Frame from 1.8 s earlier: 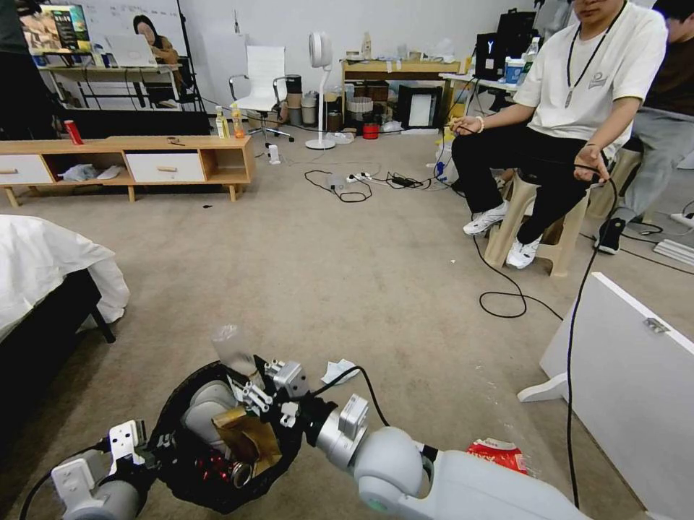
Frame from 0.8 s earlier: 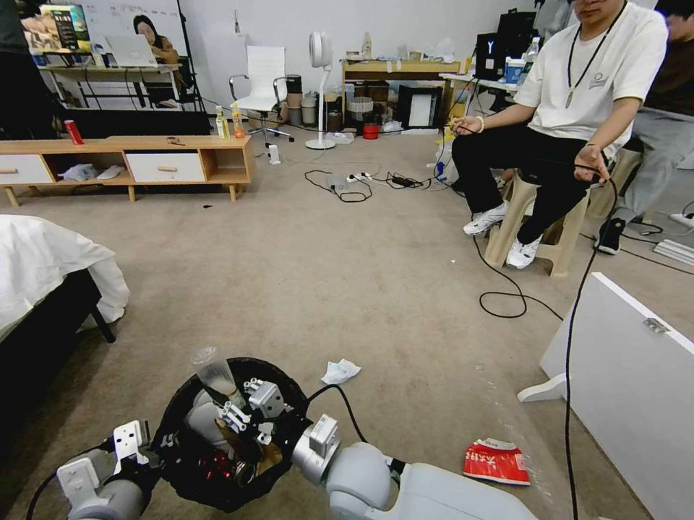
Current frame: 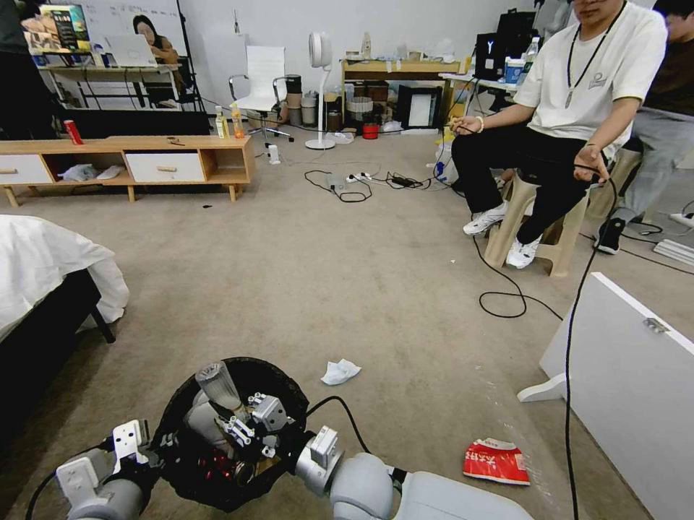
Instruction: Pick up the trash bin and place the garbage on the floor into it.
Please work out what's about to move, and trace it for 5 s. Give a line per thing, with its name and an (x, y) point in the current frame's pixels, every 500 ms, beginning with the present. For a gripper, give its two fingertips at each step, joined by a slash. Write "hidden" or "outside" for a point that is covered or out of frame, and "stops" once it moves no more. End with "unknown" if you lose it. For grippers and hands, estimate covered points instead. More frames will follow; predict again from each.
clear plastic bottle: (223, 394) (228, 399) (233, 416) (243, 466) (242, 467) (237, 469) stops
flattened red paper cup: (497, 463) (497, 463) (497, 463) (497, 463) (497, 463) (497, 463) (497, 463) (497, 463) (493, 461) (468, 449) (443, 438)
robot's left gripper: (176, 428)/(178, 428) (177, 429)/(178, 428) (177, 429)/(178, 429) (177, 430)/(179, 429) (176, 430)/(177, 430) (172, 433)/(173, 432) (161, 436)/(163, 435) (166, 437)/(167, 436) stops
robot's right gripper: (226, 394)/(214, 406) (233, 400)/(221, 412) (243, 394)/(215, 424) (252, 387)/(211, 430) (289, 290)/(244, 317) (408, 200)/(361, 209) (544, 204)/(489, 198) (579, 272)/(513, 269) (584, 293)/(514, 289) (576, 298)/(509, 293) (569, 298)/(503, 294)

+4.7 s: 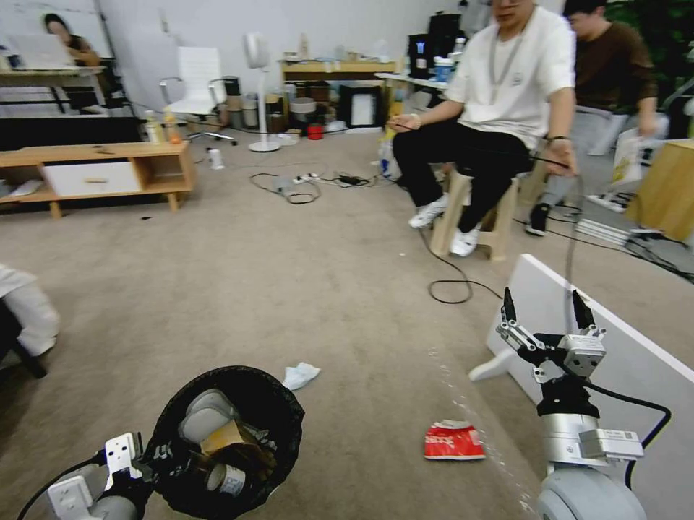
flattened red paper cup: (453, 442) (436, 436) (425, 432) (426, 438) (429, 447) stops
robot's right gripper: (575, 298)/(508, 294) (562, 298)/(497, 296) (544, 300)/(481, 301) (539, 302)/(477, 304) (538, 303)/(476, 304) (537, 303)/(475, 305) (534, 306)/(473, 308) (525, 309)/(466, 311) (481, 353)/(435, 358) (470, 406)/(429, 413) (479, 428)/(442, 444)

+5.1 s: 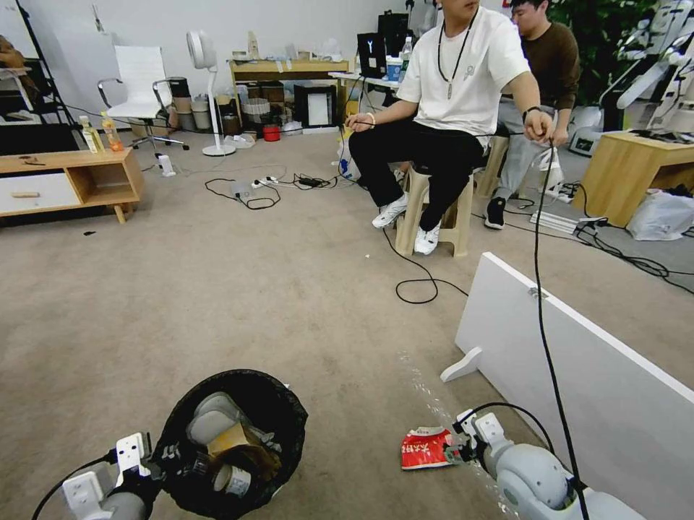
flattened red paper cup: (429, 450) (429, 450) (429, 450) (429, 450) (428, 450) (423, 452) (417, 451) (421, 456) (429, 464) (418, 395) (381, 344)
robot's right gripper: (480, 426)/(445, 445) (458, 408)/(430, 435) (437, 405)/(413, 435) (440, 414)/(418, 445) (437, 414)/(416, 444) (433, 421)/(413, 451) (421, 433)/(409, 453) (422, 454)/(420, 457) (431, 457)/(431, 457) (420, 390)/(420, 390) (386, 333)/(386, 333)

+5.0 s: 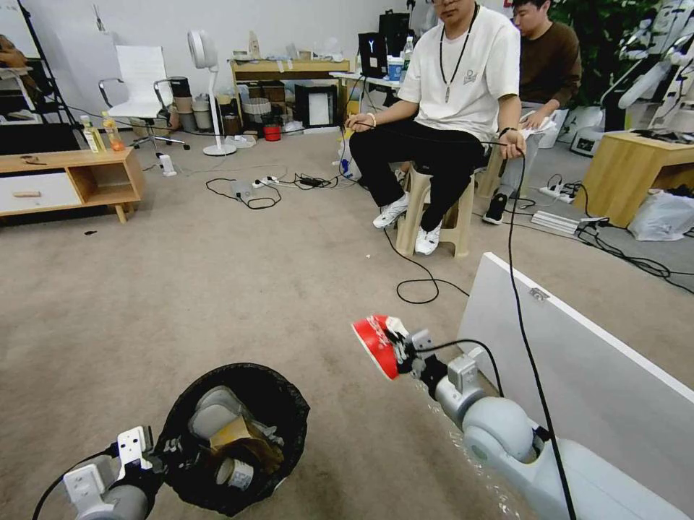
flattened red paper cup: (381, 344) (327, 311) (258, 351) (246, 387) (253, 406) (260, 419) (262, 424) (262, 422) (262, 420) (269, 421) (271, 423)
robot's right gripper: (386, 333)/(386, 333) (335, 296)/(335, 296) (269, 331)/(269, 331) (249, 378)/(249, 378) (265, 391)/(264, 391) (267, 405)/(267, 405) (271, 410)/(271, 410) (280, 397)/(263, 409) (285, 388)/(246, 417) (275, 399)/(235, 430) (278, 377)/(238, 405)

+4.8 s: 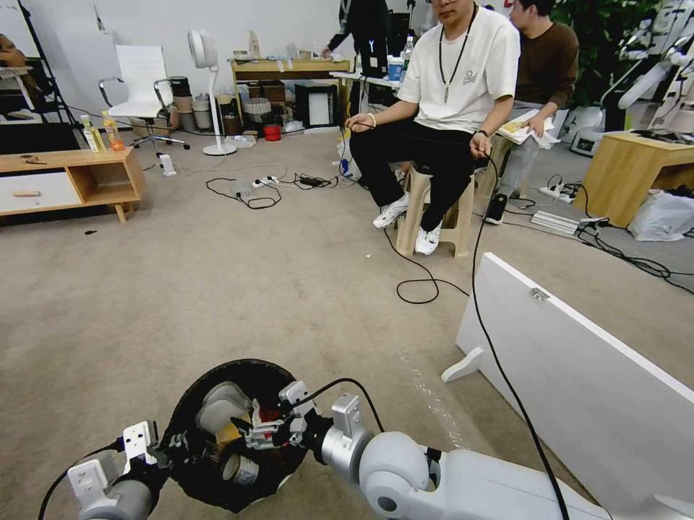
black trash bin: (236, 435) (235, 435) (231, 437) (224, 439) (219, 438) (218, 438) (215, 436) stops
clear plastic bottle: (247, 466) (245, 466) (241, 467) (234, 469) (230, 467) (229, 468) (227, 466) (221, 465) stops
flattened red paper cup: (270, 422) (272, 424) (267, 426) (260, 426) (257, 424) (257, 424) (254, 422) (249, 421) stops
robot's left gripper: (185, 428)/(187, 427) (183, 428)/(184, 428) (175, 431)/(176, 430) (168, 433)/(169, 433) (162, 431)/(163, 430) (162, 432)/(163, 432) (156, 432)/(157, 431) (149, 432)/(151, 432) (146, 432)/(147, 432) (148, 434)/(149, 433) (151, 435)/(152, 435)
robot's right gripper: (274, 392)/(234, 421) (286, 343)/(244, 368) (386, 228)/(338, 241) (431, 244)/(382, 251) (418, 277)/(370, 285) (420, 294)/(373, 302) (423, 287)/(375, 294) (436, 285)/(386, 292) (476, 284)/(420, 290) (486, 293)/(429, 300) (484, 299)/(428, 305)

